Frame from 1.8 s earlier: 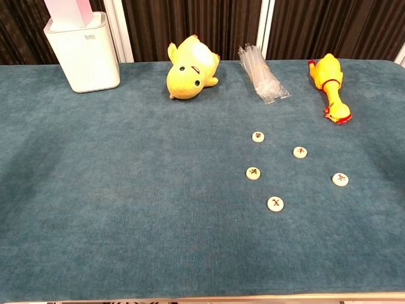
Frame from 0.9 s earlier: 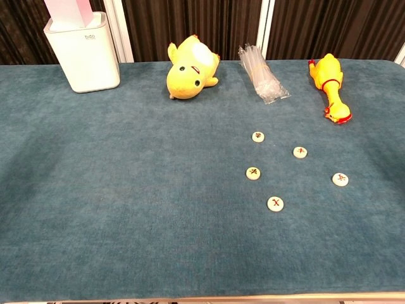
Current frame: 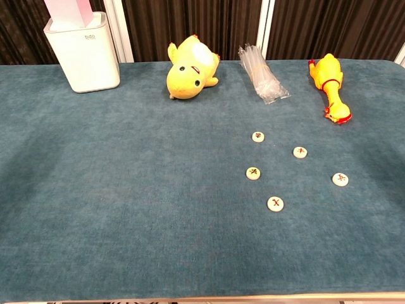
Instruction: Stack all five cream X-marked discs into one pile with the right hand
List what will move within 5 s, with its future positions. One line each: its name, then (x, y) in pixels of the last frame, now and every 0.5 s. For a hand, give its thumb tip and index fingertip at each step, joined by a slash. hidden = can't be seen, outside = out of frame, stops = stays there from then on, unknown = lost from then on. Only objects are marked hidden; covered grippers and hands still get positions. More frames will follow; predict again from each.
right robot hand: outside outside outside (303, 116)/(283, 90) (268, 125)/(255, 103) (260, 134)/(251, 118) (259, 139)/(253, 127) (260, 143)/(256, 132) (259, 142)/(256, 133) (258, 142)/(255, 133) (258, 139)/(254, 130)

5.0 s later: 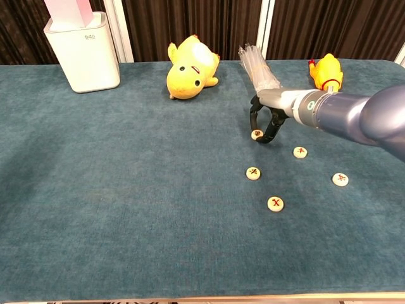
cream disc with black mark: (258, 135) (276, 132) (298, 140) (299, 148) stops
right robot hand: (258, 139)/(254, 130) (278, 137)/(272, 128) (300, 146)/(294, 136) (301, 153)/(295, 144) stops

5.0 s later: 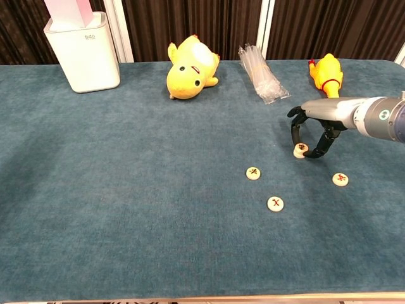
cream disc with red mark: (340, 179) (340, 179) (340, 179) (340, 179) (340, 179) (340, 179) (340, 179) (341, 181) (342, 182) (338, 170) (322, 149)
right robot hand: (304, 154)/(297, 145) (306, 153)/(296, 144) (307, 141)/(289, 122) (327, 145)/(304, 122) (342, 166)/(318, 141) (346, 179)/(325, 157) (348, 184)/(332, 168) (348, 187)/(337, 175) (346, 189)/(337, 178) (340, 177)/(332, 165) (324, 155)/(316, 145)

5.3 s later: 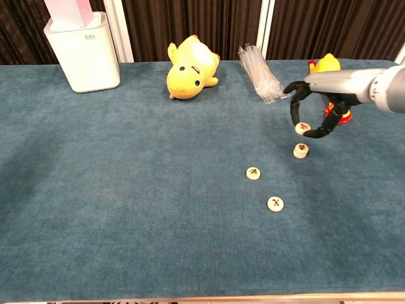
cream disc with red mark: (302, 129) (303, 137) (303, 140) (303, 142) (304, 144) stops
right robot hand: (304, 134)/(297, 125) (305, 142)/(298, 134) (305, 145)/(298, 137) (305, 147)/(298, 139) (305, 149)/(299, 140) (305, 150)/(299, 141) (305, 150)/(298, 142) (303, 150)/(297, 141) (303, 150)/(296, 142) (300, 149)/(292, 142) (296, 150)/(287, 141)

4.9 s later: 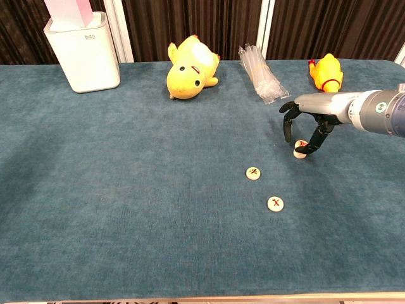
right robot hand: (297, 149)/(288, 141) (291, 150)/(283, 142) (293, 149)/(285, 142) (294, 149)/(287, 141) (288, 149)/(280, 141) (283, 157)/(270, 146) (271, 172)/(256, 158) (258, 175)/(240, 156) (255, 177)/(243, 164) (257, 181)/(246, 168) (258, 181)/(250, 169)

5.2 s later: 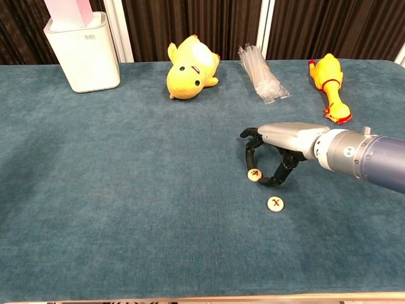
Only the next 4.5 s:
cream disc with black mark: (254, 175) (257, 170) (265, 148) (291, 130) (305, 134) (304, 137) stops
right robot hand: (259, 181)/(252, 170) (261, 175)/(255, 165) (268, 153)/(262, 143) (296, 134)/(289, 126) (310, 137)/(303, 129) (308, 142)/(302, 133) stops

